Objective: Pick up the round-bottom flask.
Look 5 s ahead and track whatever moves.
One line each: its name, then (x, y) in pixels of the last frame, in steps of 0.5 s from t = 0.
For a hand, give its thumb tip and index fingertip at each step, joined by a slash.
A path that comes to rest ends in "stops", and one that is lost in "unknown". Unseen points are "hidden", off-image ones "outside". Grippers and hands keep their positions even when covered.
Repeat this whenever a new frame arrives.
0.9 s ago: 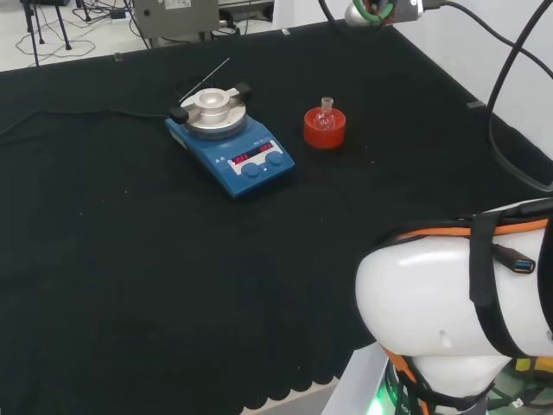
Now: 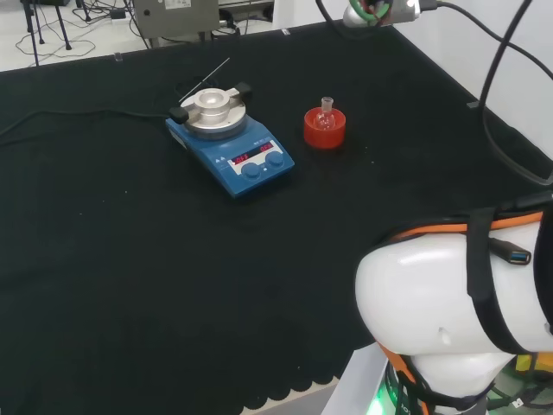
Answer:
white robot hand: outside outside outside outside (311, 37)/(324, 6) (318, 52)/(331, 21) (325, 66)/(339, 37) (329, 82)/(343, 54) (326, 96)/(342, 71) (324, 105)/(339, 82) (322, 109)/(336, 88)

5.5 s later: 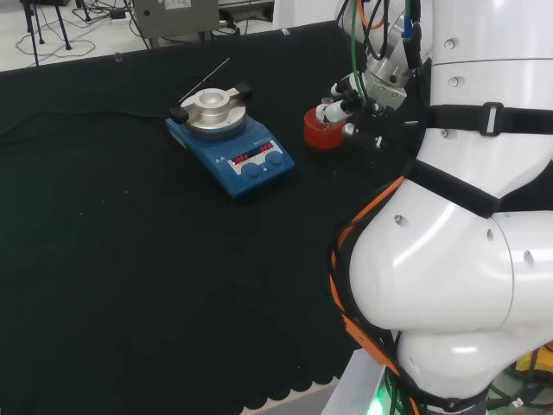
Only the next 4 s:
clear glass round-bottom flask: (326, 117) (326, 117) (326, 117) (325, 117) (325, 117) (325, 117) (324, 117) (322, 109) (319, 98)
white robot hand: (321, 113)/(333, 93) (318, 114)/(325, 101) (319, 112)/(325, 100) (318, 112)/(324, 100) (317, 112)/(323, 100) (316, 112)/(322, 101) (315, 112)/(321, 102) (313, 103)/(318, 93) (311, 92)/(316, 82)

